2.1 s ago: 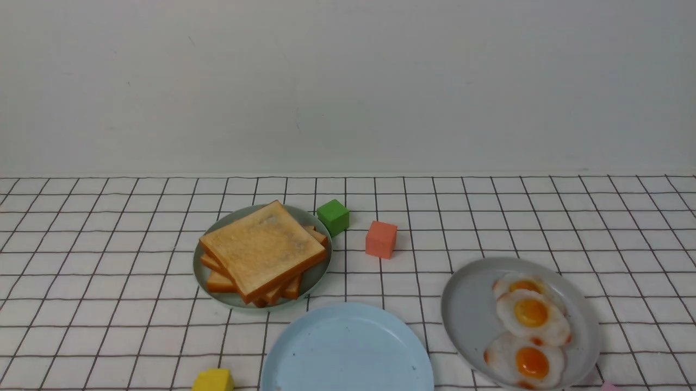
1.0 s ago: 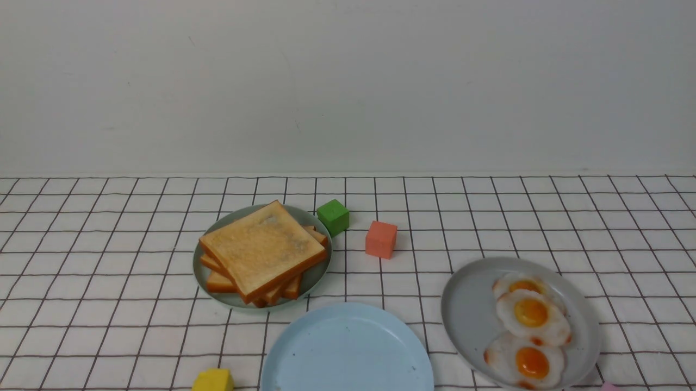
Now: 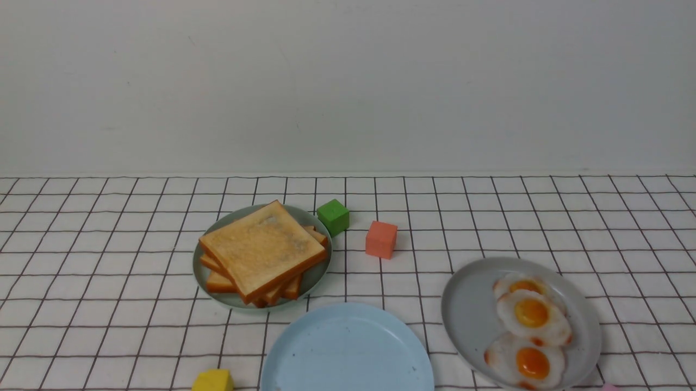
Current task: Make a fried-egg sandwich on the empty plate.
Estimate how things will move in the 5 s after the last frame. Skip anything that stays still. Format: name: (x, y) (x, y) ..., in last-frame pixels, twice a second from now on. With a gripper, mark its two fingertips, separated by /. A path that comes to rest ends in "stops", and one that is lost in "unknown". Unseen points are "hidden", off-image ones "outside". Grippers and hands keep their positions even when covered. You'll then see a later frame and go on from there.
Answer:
toast slice: (263, 249) (263, 249) (263, 249) (263, 249) (263, 249) (264, 246) (266, 235) (299, 273) (363, 358) (359, 364) (359, 364)
robot's left gripper: outside outside outside (109, 215)/(132, 203) (180, 232)/(213, 213) (202, 238)/(224, 225) (212, 237)/(217, 234) (262, 233)/(262, 232) (302, 341)/(306, 340) (265, 359)/(316, 356) (298, 284)/(318, 288)
robot's right gripper: outside outside outside (602, 250)/(623, 252) (593, 273)/(618, 274) (592, 296)/(616, 296) (590, 299)/(613, 300) (590, 306)/(613, 306) (590, 304)/(614, 304) (608, 299)/(657, 307) (560, 305)/(597, 322)

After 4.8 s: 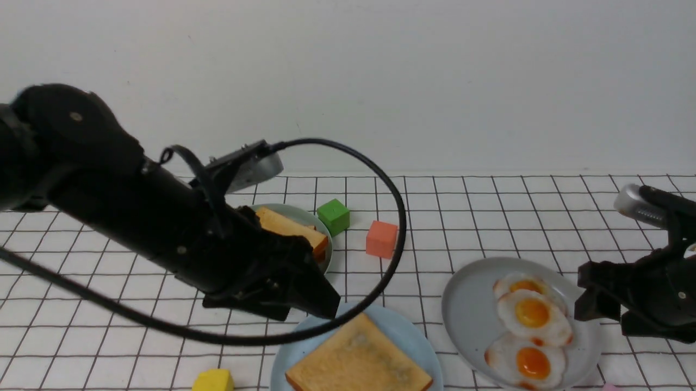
fried egg: (533, 316) (533, 316) (534, 316) (476, 318) (417, 320) (369, 331) (363, 369) stops
toast slice: (264, 254) (264, 254) (264, 254) (264, 254) (264, 254) (264, 254) (264, 254) (264, 254) (264, 254) (263, 250) (310, 271)
robot's left gripper: (289, 314)/(332, 312) (303, 269)/(304, 269) (304, 265)/(304, 265) (304, 265)/(304, 265) (292, 272)/(292, 272) (223, 295)/(224, 296) (219, 299)/(222, 300) (233, 246)/(236, 245) (193, 253)/(210, 241) (209, 261)/(227, 248) (216, 204)/(219, 203)
robot's right gripper: (577, 311)/(622, 324) (542, 287)/(573, 304) (537, 313)/(568, 329) (540, 324)/(562, 335) (545, 306)/(549, 308) (387, 343)/(391, 344) (392, 359)/(432, 365) (454, 307)/(499, 294) (447, 369)/(483, 345) (435, 369)/(471, 348) outside/(479, 377)

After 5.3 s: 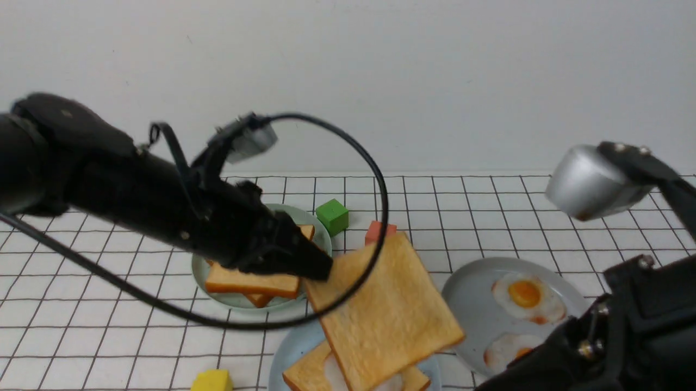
toast slice: (383, 311) (364, 343) (359, 354) stops
robot's left gripper: (323, 274)/(326, 275) (311, 326)/(316, 327) (272, 357)/(312, 360) (243, 335)/(280, 336) outside (57, 315)/(57, 315) (3, 345)/(3, 345) outside stops
robot's right gripper: outside/(515, 383) outside/(562, 367) (635, 337)/(639, 335) outside outside outside outside outside outside outside outside

